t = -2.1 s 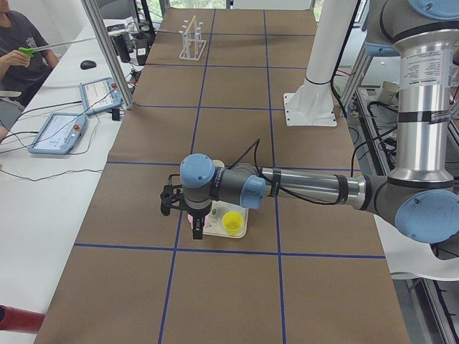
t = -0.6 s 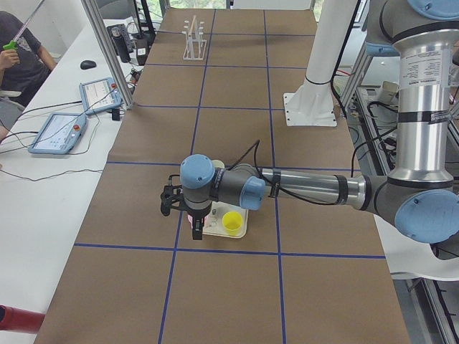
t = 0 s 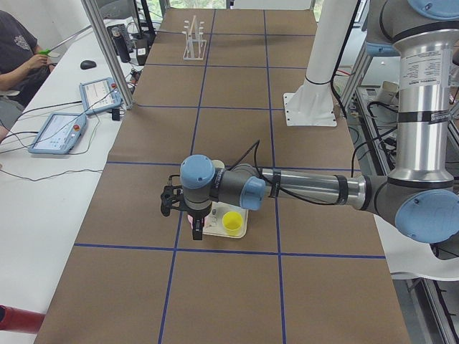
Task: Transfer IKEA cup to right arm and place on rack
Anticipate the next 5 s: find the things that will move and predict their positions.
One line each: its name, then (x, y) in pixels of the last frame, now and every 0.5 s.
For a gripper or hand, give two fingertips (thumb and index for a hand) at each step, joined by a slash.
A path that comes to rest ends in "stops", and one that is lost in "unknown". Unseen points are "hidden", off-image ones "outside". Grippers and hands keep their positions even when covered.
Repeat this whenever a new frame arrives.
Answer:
yellow cup: (232, 223) (232, 223) (232, 223) (232, 223) (232, 223) hidden hidden (230, 219) (222, 205) (214, 191) hidden
green-handled reacher tool: (80, 32) (89, 33) stops
black bottle: (121, 46) (121, 46) (121, 46) (121, 46) (121, 46) (121, 46) (121, 46) (111, 46) (73, 45) (35, 45) (31, 49)
hand on the left: (44, 55)/(49, 58) (54, 53)/(57, 56) (56, 58)/(60, 61) (54, 68)/(57, 72) (53, 77)/(57, 80) (72, 58)/(76, 61) (96, 47)/(101, 50) (111, 47)/(115, 51) (75, 45)/(80, 48) (39, 42)/(44, 46) (36, 47)/(41, 51)
hand on the right: outside (52, 61)/(57, 63) outside outside outside outside outside outside outside (20, 30)/(14, 29) (25, 34)/(23, 35)
robot's left gripper: (199, 235)/(201, 210) (198, 234)/(201, 210) (203, 230)/(207, 207) (220, 240)/(224, 217) (227, 243)/(232, 220) (232, 244)/(237, 223) (233, 243)/(236, 228) (232, 232)/(232, 232) (225, 224)/(226, 224) (215, 204)/(215, 204) (204, 161)/(204, 160)
robot's right gripper: (233, 7)/(234, 1) (234, 7)/(235, 3) (233, 7)/(234, 3) (233, 8)/(233, 4) (233, 10)/(233, 7) (234, 13)/(234, 9) (234, 14)/(234, 10) (234, 14)/(234, 10) (234, 14)/(234, 10) (233, 14)/(232, 11) (228, 19)/(228, 17)

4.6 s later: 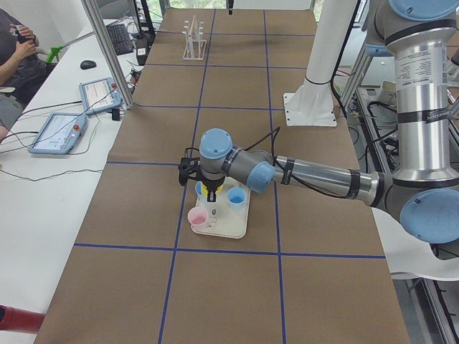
yellow cup: (212, 188) hidden hidden hidden hidden (210, 54) (216, 48) (219, 44) (223, 42) (226, 39) (227, 39)
black bottle: (26, 44) (33, 50) (39, 56) (43, 59) (41, 59) (40, 59) (18, 33) hidden hidden hidden hidden
hand on the left: (31, 42)/(36, 45) (38, 49)/(43, 53) (45, 56)/(51, 62) (48, 59)/(54, 65) (47, 57)/(52, 64) (45, 55)/(50, 62) (15, 26)/(22, 27) outside outside outside outside
hand on the right: (20, 30)/(14, 29) (27, 35)/(26, 36) (34, 40)/(38, 43) (39, 43)/(46, 46) (43, 42)/(50, 44) (47, 42)/(54, 43) (49, 53)/(53, 55) (49, 54)/(53, 57) (49, 54)/(53, 57) (49, 54)/(53, 57) (45, 52)/(49, 54)
robot's left gripper: (212, 196)/(212, 195) (204, 149)/(204, 148) (212, 106)/(212, 105) (221, 76)/(221, 76) (217, 67)/(216, 66) (216, 62)/(216, 62) (221, 52)/(221, 52) (228, 48)/(228, 48) (232, 44)/(231, 44) stops
robot's right gripper: (232, 15)/(231, 12) (227, 20)/(227, 19) (223, 24)/(224, 24) (215, 23)/(218, 26) (214, 30)/(218, 37) (219, 33)/(221, 43) (223, 27)/(224, 41) (227, 25)/(227, 41) stops

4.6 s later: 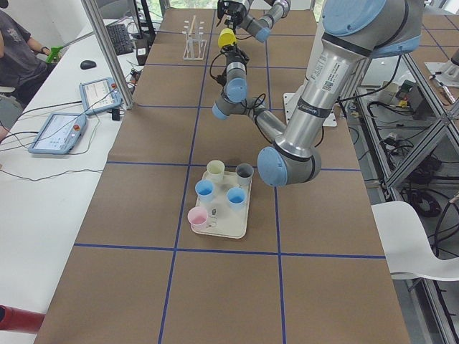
yellow cup: (227, 39) (227, 38) (228, 38) (228, 38) (228, 37) (229, 37) (225, 38) (222, 40) (221, 40) (218, 40) (209, 38)
hand on the right: (49, 54)/(53, 57) (44, 51)/(48, 53) (39, 48)/(43, 49) (34, 46)/(39, 47) stops
robot's left gripper: (235, 44)/(235, 44) (235, 44)/(235, 44) (236, 44)/(236, 44) (237, 44)/(236, 43) (239, 45)/(234, 43) (240, 60)/(224, 50) (221, 90)/(211, 74) (190, 123)/(184, 102) (173, 172)/(177, 151) (176, 217)/(183, 196) (182, 222)/(188, 201)
robot's right gripper: (227, 25)/(226, 42) (227, 25)/(226, 42) (227, 25)/(227, 42) (228, 27)/(228, 42) (228, 28)/(228, 41) (228, 26)/(228, 39) (224, 28)/(223, 39) (222, 31)/(221, 40) (222, 31)/(222, 40) (221, 32)/(221, 40) (210, 32)/(210, 38)

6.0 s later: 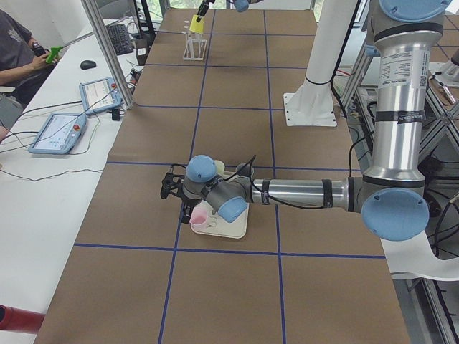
yellow cup: (196, 24) (199, 25) (202, 26) (203, 30) (202, 37) stops
black bottle: (41, 58) (30, 43) (19, 27) (10, 15) (3, 7) (0, 3) (6, 11) (16, 24) (24, 34) (33, 43) (41, 52)
hand on the left: (47, 54)/(51, 61) (33, 39)/(39, 44) (19, 24)/(27, 27) (12, 16)/(21, 18) outside outside outside (16, 21)/(25, 25) (26, 32)/(33, 35) (36, 42)/(40, 46) (45, 52)/(48, 56)
hand on the right: (34, 46)/(39, 47) (40, 50)/(46, 52) (47, 53)/(53, 56) (50, 55)/(57, 59) (50, 55)/(57, 59) (50, 55)/(57, 59) (50, 55)/(57, 59) (50, 55)/(57, 59) (45, 50)/(52, 52) (39, 44)/(47, 46) (34, 38)/(42, 40)
robot's left gripper: (185, 218)/(190, 196) (186, 217)/(191, 195) (186, 217)/(191, 195) (186, 217)/(191, 195) (187, 219)/(191, 198) (190, 231)/(193, 209) (194, 239)/(195, 219) (196, 237)/(197, 221) (199, 231)/(199, 224) (200, 217)/(200, 216) (190, 207)/(190, 206)
robot's right gripper: (200, 22)/(199, 19) (205, 24)/(203, 19) (205, 25)/(203, 20) (204, 28)/(202, 24) (205, 30)/(203, 25) (205, 29)/(203, 24) (207, 27)/(204, 22) (208, 26)/(206, 22) (211, 27)/(210, 24) (212, 28)/(211, 25) (215, 33)/(214, 31)

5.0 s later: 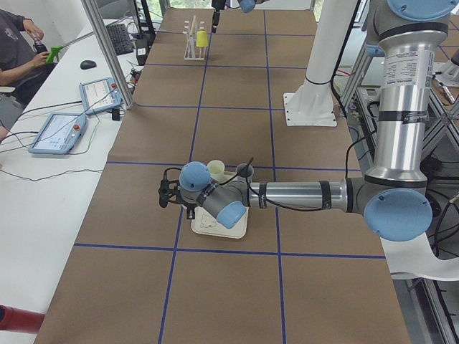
pink cup: hidden hidden hidden hidden (237, 41) (239, 37) (242, 33) (244, 31) stops
black bottle: (42, 53) (42, 53) (41, 53) (31, 44) (25, 37) (60, 40) (96, 43) (121, 45) stops
hand on the left: (46, 53)/(49, 57) (46, 53)/(49, 56) (46, 52)/(48, 56) (36, 44)/(40, 47) (30, 37)/(36, 39) (64, 40)/(69, 43) (97, 44)/(102, 47) (110, 49)/(115, 53) (70, 58)/(74, 62) outside outside
hand on the right: (34, 38)/(42, 39) (32, 38)/(39, 39) (30, 39)/(36, 40) (38, 43)/(44, 44) (45, 47)/(52, 48) outside outside outside (52, 59)/(57, 62) stops
robot's left gripper: (190, 205)/(190, 204) (193, 161)/(193, 161) (209, 106)/(208, 106) (230, 64)/(230, 64) (241, 47)/(240, 46) (244, 41)/(243, 40) (248, 39)/(248, 38) (249, 38)/(249, 38) (250, 38)/(249, 37) (250, 38)/(249, 36) (248, 52)/(238, 37)
robot's right gripper: (215, 34)/(214, 32) (219, 35)/(219, 37) (224, 30)/(225, 36) (228, 26)/(230, 37) (235, 22)/(237, 38) (237, 18)/(239, 35) (239, 17)/(242, 36) (241, 18)/(244, 37) (242, 18)/(245, 37) (242, 21)/(244, 35) (237, 20)/(239, 33)

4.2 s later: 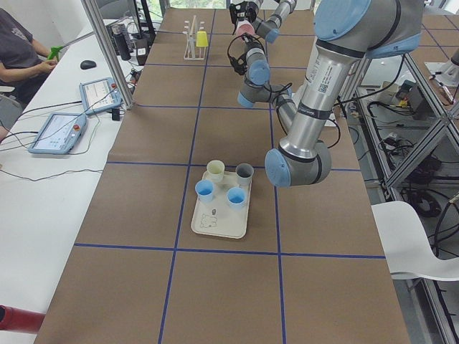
pink cup: (245, 30) (243, 29) (237, 26) (222, 21) (207, 16) (201, 12) (205, 10) (204, 14) (203, 19) (203, 22) (202, 24)
robot's left gripper: (250, 38)/(249, 37) (252, 42)/(247, 34) (241, 60)/(231, 44) (225, 89)/(218, 70) (212, 105)/(207, 85) (204, 122)/(201, 101) (199, 134)/(198, 113) stops
robot's right gripper: (242, 20)/(244, 36) (242, 21)/(244, 35) (233, 22)/(234, 35) (214, 28)/(214, 36) (201, 16)/(201, 17) (203, 4)/(202, 1) (207, 8)/(205, 4) (205, 15)/(203, 11) (204, 20)/(202, 16) (204, 23)/(202, 19) (203, 24)/(201, 20)

